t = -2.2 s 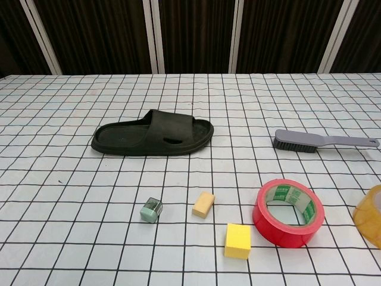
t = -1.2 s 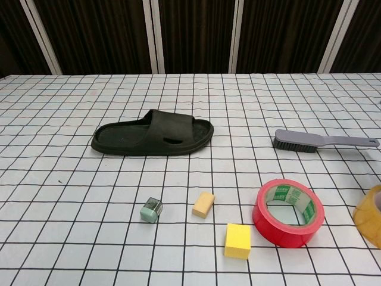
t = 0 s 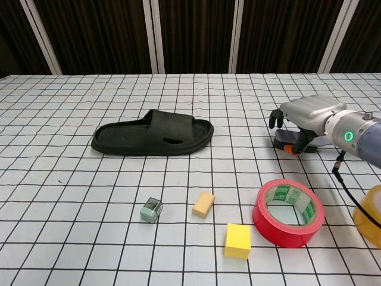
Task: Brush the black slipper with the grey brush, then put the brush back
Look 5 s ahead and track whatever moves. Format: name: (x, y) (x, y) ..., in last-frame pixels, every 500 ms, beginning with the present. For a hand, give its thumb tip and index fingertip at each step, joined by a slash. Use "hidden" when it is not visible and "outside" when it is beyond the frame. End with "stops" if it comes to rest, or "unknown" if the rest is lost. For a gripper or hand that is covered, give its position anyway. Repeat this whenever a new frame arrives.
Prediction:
grey brush: (321, 141) (321, 141) (323, 141) (325, 141) (324, 142) (321, 136) (298, 122) (248, 114) (208, 115) (188, 112) (184, 113)
left robot hand: outside outside outside outside outside outside (19, 163)/(42, 112) (59, 155)/(92, 108) (83, 158)/(110, 122) (89, 164)/(114, 131) (89, 166)/(113, 133)
right robot hand: (285, 147)/(271, 127) (290, 142)/(279, 126) (294, 143)/(283, 129) (295, 144)/(286, 130) (294, 144)/(286, 130) (291, 139)/(282, 125) (268, 125)/(258, 110) (219, 116)/(209, 101) (179, 117)/(171, 102) (159, 111)/(152, 97) (157, 112)/(151, 98)

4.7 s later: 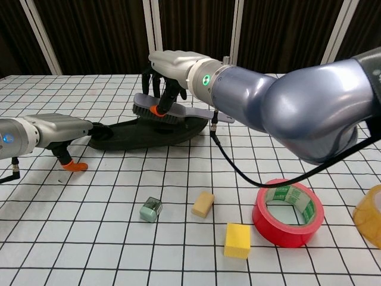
grey brush: (179, 111) (188, 114) (198, 116) (186, 118) (191, 119) (216, 117) (226, 104) (291, 91) (322, 132) (331, 146) (330, 146)
black slipper: (149, 129) (150, 130) (150, 131) (149, 131) (150, 132) (150, 132) (156, 132) stops
left robot hand: (88, 167)/(112, 133) (89, 166)/(113, 133) (90, 166)/(114, 133) (89, 166)/(113, 133) (89, 167)/(112, 134) (89, 167)/(112, 134) (95, 170)/(120, 130) (75, 144)/(107, 77) (13, 148)/(23, 85) (0, 154)/(12, 93) (0, 157)/(4, 97)
right robot hand: (151, 108)/(145, 94) (162, 115)/(155, 100) (172, 119)/(165, 104) (159, 120)/(152, 106) (164, 122)/(157, 108) (189, 120)/(183, 105) (199, 108)/(192, 94) (263, 94)/(255, 79) (294, 132)/(286, 118) (301, 147)/(290, 131) (301, 148)/(278, 120)

